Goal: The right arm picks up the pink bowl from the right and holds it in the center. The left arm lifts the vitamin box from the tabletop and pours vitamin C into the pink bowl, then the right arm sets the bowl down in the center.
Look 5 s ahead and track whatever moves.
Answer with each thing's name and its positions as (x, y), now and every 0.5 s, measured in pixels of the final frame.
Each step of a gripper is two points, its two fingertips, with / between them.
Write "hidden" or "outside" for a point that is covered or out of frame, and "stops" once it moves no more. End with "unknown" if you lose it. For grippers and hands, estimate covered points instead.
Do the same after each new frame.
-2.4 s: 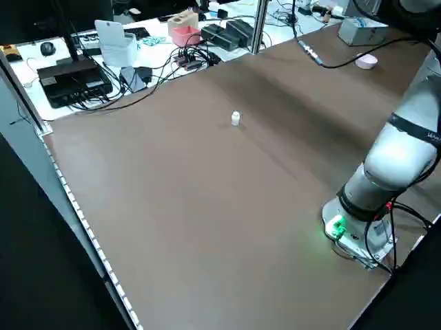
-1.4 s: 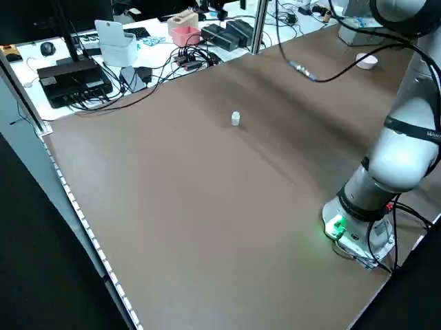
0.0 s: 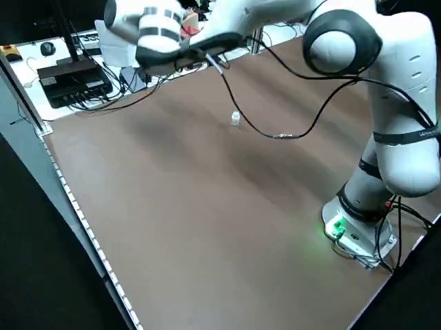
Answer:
small white vitamin bottle: (236, 118) (236, 118) (236, 118) (236, 118) (236, 118) (236, 118) (236, 118) (236, 118) (236, 118) (236, 111) (237, 105)
pink bowl: hidden hidden hidden (366, 61) (366, 61) (364, 59) (362, 57) (358, 52) (347, 44) hidden hidden
left gripper: (192, 30)/(209, 36) (195, 56)/(211, 65) (198, 82)/(213, 93) (212, 97)/(227, 109) (222, 109)/(236, 120) (226, 113)/(239, 123) (228, 115)/(241, 124) (230, 116)/(242, 125) (232, 118)/(242, 123) (233, 110)/(242, 116) (236, 100)/(245, 106)
right gripper: outside outside (371, 50)/(377, 53) (370, 54)/(376, 57) (370, 57)/(375, 59) (369, 56)/(372, 57) (367, 53)/(370, 54) (363, 48)/(366, 49) (356, 39)/(358, 41) (346, 46)/(349, 48) (337, 53)/(340, 54)

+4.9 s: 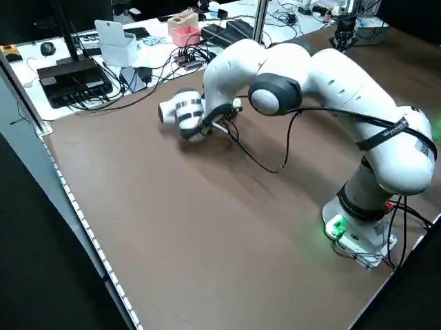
left gripper: (233, 104)/(242, 109) (253, 79)/(262, 84) (274, 53)/(282, 58) (292, 35)/(300, 39) (305, 30)/(313, 34) (316, 27)/(324, 31) (322, 29)/(329, 33) (326, 30)/(333, 35) (328, 31)/(334, 35) stops
right gripper: (338, 52)/(341, 54) (332, 55)/(335, 57) (326, 58)/(329, 60) (322, 60)/(324, 62) stops

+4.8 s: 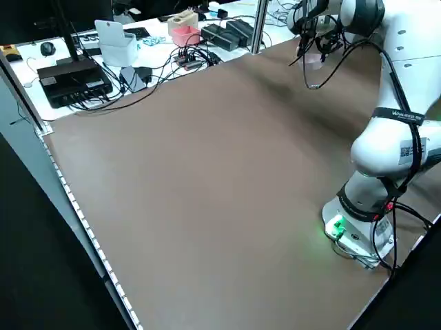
left gripper: (331, 32)/(336, 36) (332, 32)/(336, 38) (333, 33)/(336, 39) (334, 34)/(335, 40) (335, 35)/(335, 42) (336, 36)/(334, 42) (337, 37)/(333, 43) (336, 36)/(332, 42) (333, 34)/(332, 40) (328, 31)/(331, 37) (320, 28)/(325, 33)

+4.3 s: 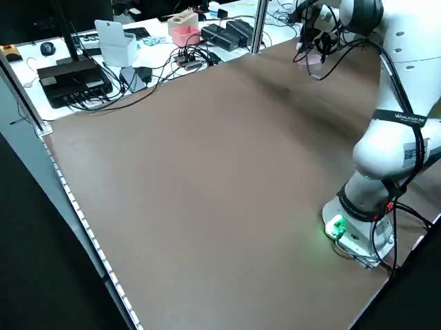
pink bowl: (311, 63) (310, 66) (310, 69) (309, 72) hidden hidden hidden (303, 79) hidden hidden hidden
left gripper: (331, 32)/(333, 39) (323, 29)/(327, 35) (315, 26)/(321, 31) (301, 30)/(308, 34) (272, 49)/(281, 53) (247, 68)/(256, 73) (235, 91)/(243, 96) (229, 106)/(238, 111) (226, 101)/(237, 107) (224, 91)/(238, 98) (224, 77)/(241, 85)
right gripper: (320, 62)/(323, 63) (320, 65)/(323, 66) (319, 68)/(322, 69) (318, 71)/(321, 72) (316, 74)/(319, 76) (314, 77)/(317, 79) (313, 78)/(319, 80) (309, 73)/(319, 77) outside outside outside

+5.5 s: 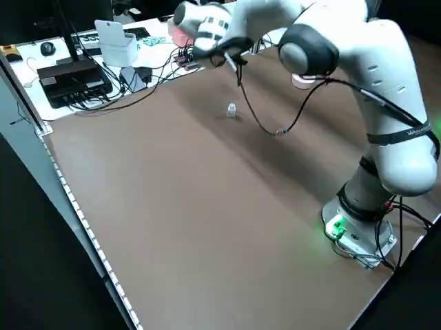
left gripper: (238, 36)/(256, 43) (250, 20)/(269, 25) (249, 15)/(270, 18) (242, 16)/(264, 16) (236, 16)/(259, 14) (231, 15)/(254, 13) (225, 15)/(249, 11) outside outside outside outside

